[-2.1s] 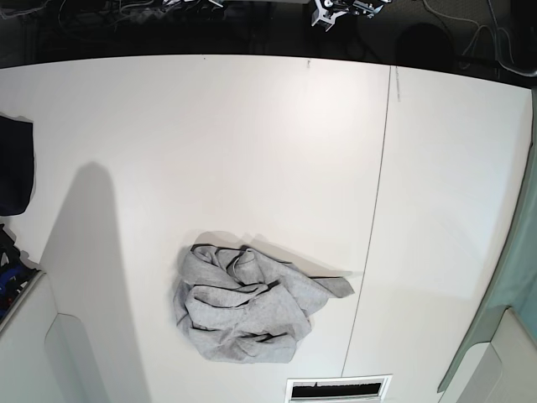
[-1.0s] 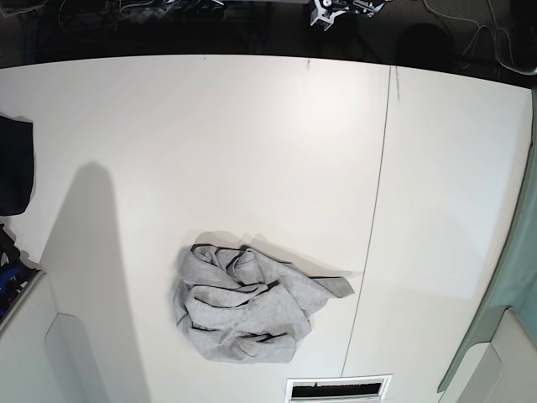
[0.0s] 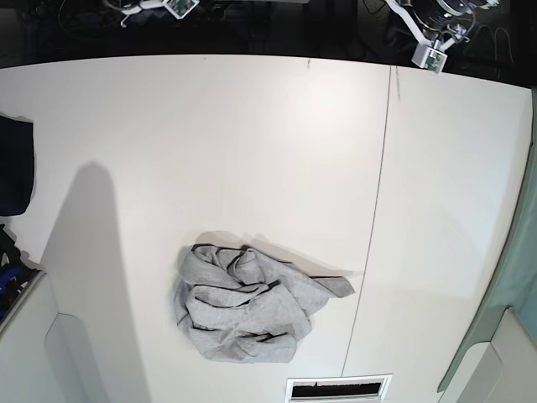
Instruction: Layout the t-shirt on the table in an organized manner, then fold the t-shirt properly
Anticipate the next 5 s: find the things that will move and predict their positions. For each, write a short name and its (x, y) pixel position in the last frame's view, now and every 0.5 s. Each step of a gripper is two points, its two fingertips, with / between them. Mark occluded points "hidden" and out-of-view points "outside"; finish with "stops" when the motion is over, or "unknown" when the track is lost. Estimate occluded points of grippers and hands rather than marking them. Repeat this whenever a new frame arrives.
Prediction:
grey t-shirt: (250, 304) (250, 304) (250, 304) (250, 304) (243, 312) (233, 314) (235, 293) (237, 280) (248, 275) (255, 292) (255, 305)
robot's left gripper: (385, 48)/(374, 44) (442, 169)/(415, 154) (377, 282)/(352, 269) (327, 298)/(303, 289) (341, 315)/(340, 315) (375, 366)/(374, 366) (335, 308)/(326, 304) (326, 303)/(304, 290) (314, 275)/(296, 268) (337, 314)/(334, 313) (367, 401)/(364, 399)
robot's right gripper: (208, 8)/(208, 8) (186, 189)/(169, 197) (200, 302)/(172, 305) (213, 293)/(194, 296) (211, 321)/(208, 321) outside (279, 335)/(267, 341) (214, 342)/(180, 346) (185, 222)/(156, 221) (162, 259)/(159, 259) (80, 332)/(76, 332)

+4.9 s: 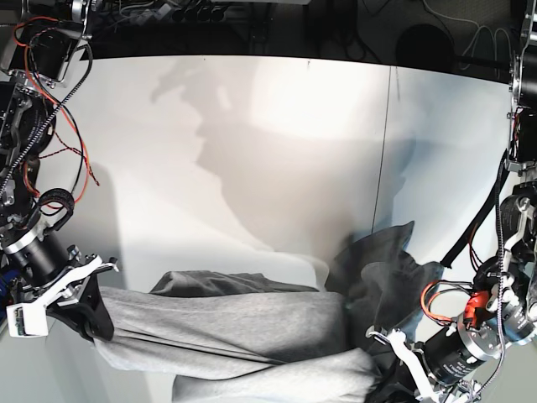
grey t-shirt: (267, 327) (208, 216) (208, 216) (216, 230) (230, 255) (243, 280) (262, 303) (261, 253) (258, 226) (255, 222) (250, 222)
robot's left gripper: outside (316, 272)/(293, 250) (363, 241)/(339, 229) (362, 226)/(352, 222) (382, 253)/(380, 252) (447, 367)/(444, 366) outside (417, 245)/(414, 244) (434, 285)/(417, 280) (390, 269)/(368, 267) (342, 257)/(333, 255)
robot's right gripper: (96, 336)/(92, 336) (77, 255)/(49, 248) (139, 232)/(111, 223) (172, 177)/(146, 167) (194, 198)/(192, 198) (158, 319)/(156, 319) (156, 366)/(154, 366) (183, 194)/(174, 195) (123, 216)/(102, 215) (123, 209)/(101, 201) (182, 198)/(170, 197)

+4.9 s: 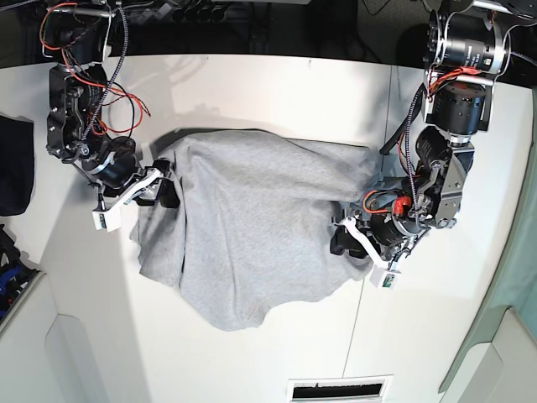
grey t-shirt: (253, 220) (237, 232) (206, 226) (186, 222) (185, 222) (181, 229) (189, 250) (229, 240) (237, 238) stops
robot's left gripper: (350, 259)/(329, 255) (386, 279)/(386, 279) (388, 275)/(387, 275) (300, 271)/(282, 264) (282, 246)/(268, 237) (300, 243)/(299, 243) (376, 297)/(376, 297) (376, 266)/(375, 266) (320, 229)/(313, 224) (278, 201)/(259, 191) (279, 190)/(277, 189)
robot's right gripper: (180, 201)/(157, 199) (141, 234)/(139, 234) (77, 260)/(53, 255) (108, 187)/(81, 178) (127, 173)/(103, 161) (120, 186)/(118, 185) (99, 327)/(98, 326) (307, 272)/(278, 291) (191, 264)/(162, 266) (167, 219)/(143, 220) (199, 214)/(196, 214)

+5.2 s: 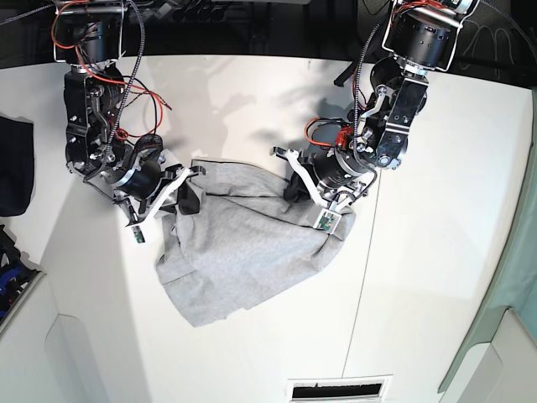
grey t-shirt: (240, 237) (255, 237) (239, 225) (237, 224) (237, 224) (237, 224) (237, 224) (235, 219) (227, 193) (226, 175) (224, 173)
robot's left gripper: (284, 194)/(283, 194) (390, 229)/(389, 229) (433, 256)/(418, 246) (372, 206)/(356, 197) (279, 190)/(262, 178) (281, 190)/(261, 177) (282, 190)/(262, 178) (331, 203)/(311, 192) (369, 211)/(351, 200) (420, 243)/(399, 237) (409, 264)/(391, 261)
robot's right gripper: (197, 217)/(195, 218) (112, 287)/(109, 287) (83, 263)/(53, 261) (156, 221)/(128, 218) (195, 202)/(163, 206) (177, 208)/(145, 208) (178, 206)/(176, 206) (177, 218)/(176, 218) (151, 106)/(151, 106) (144, 108)/(127, 110) (142, 168)/(116, 168)

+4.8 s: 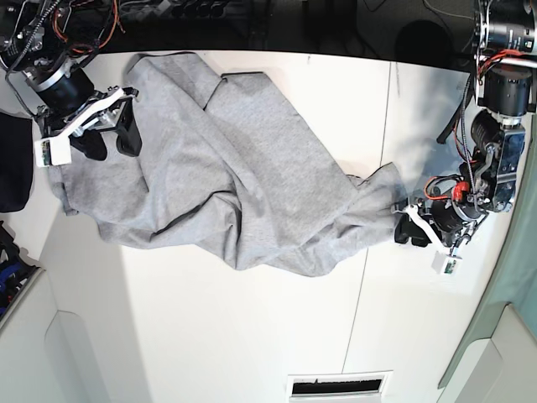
grey t-shirt: (225, 173) (223, 174) (231, 172) (263, 162) (266, 150) (270, 138) (273, 130) (273, 131) (272, 135) (270, 139) (268, 141)
robot's left gripper: (410, 250)/(392, 246) (379, 246)/(361, 239) (371, 241)/(370, 240) (432, 238)/(430, 237) (440, 210)/(434, 205) (390, 284)/(373, 272) (339, 250)/(320, 234) (317, 239)/(303, 222) (326, 241)/(321, 235) (373, 267)/(367, 262) (319, 250)/(306, 231)
robot's right gripper: (136, 162)/(107, 165) (163, 172)/(140, 168) (192, 164)/(170, 165) (157, 128)/(157, 128) (126, 114)/(125, 114) (127, 160)/(112, 161) (166, 179)/(144, 179) (168, 165)/(147, 164) (176, 152)/(157, 150) (163, 127)/(144, 125) (159, 127)/(141, 125)

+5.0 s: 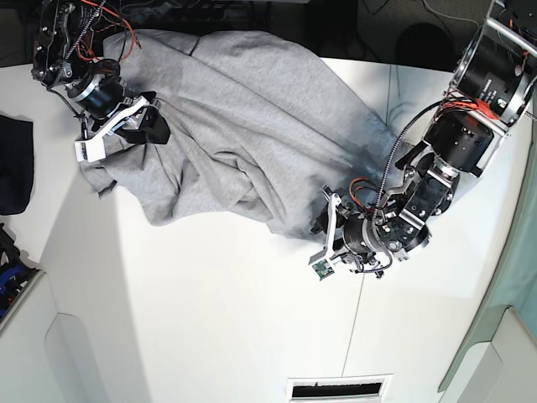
grey t-shirt: (268, 141) (270, 145) (273, 153) (272, 155) (279, 155) (279, 155) (282, 161) (284, 166) (285, 176) (285, 181) (279, 176)
robot's left gripper: (319, 250)/(306, 231) (313, 234)/(312, 233) (363, 300)/(362, 300) (409, 327)/(409, 327) (320, 260)/(316, 256) (301, 161)/(298, 157) (296, 189)/(292, 186) (300, 212)/(296, 209) (310, 224)/(306, 221) (311, 224)/(307, 221) (324, 225)/(320, 222)
robot's right gripper: (159, 127)/(141, 125) (160, 126)/(141, 125) (165, 122)/(147, 121) (164, 124)/(147, 122) (150, 200)/(128, 201) (165, 261)/(145, 259) (229, 206)/(210, 212) (247, 203)/(242, 205) (229, 269)/(227, 269) (263, 225)/(261, 226) (277, 154)/(249, 170)

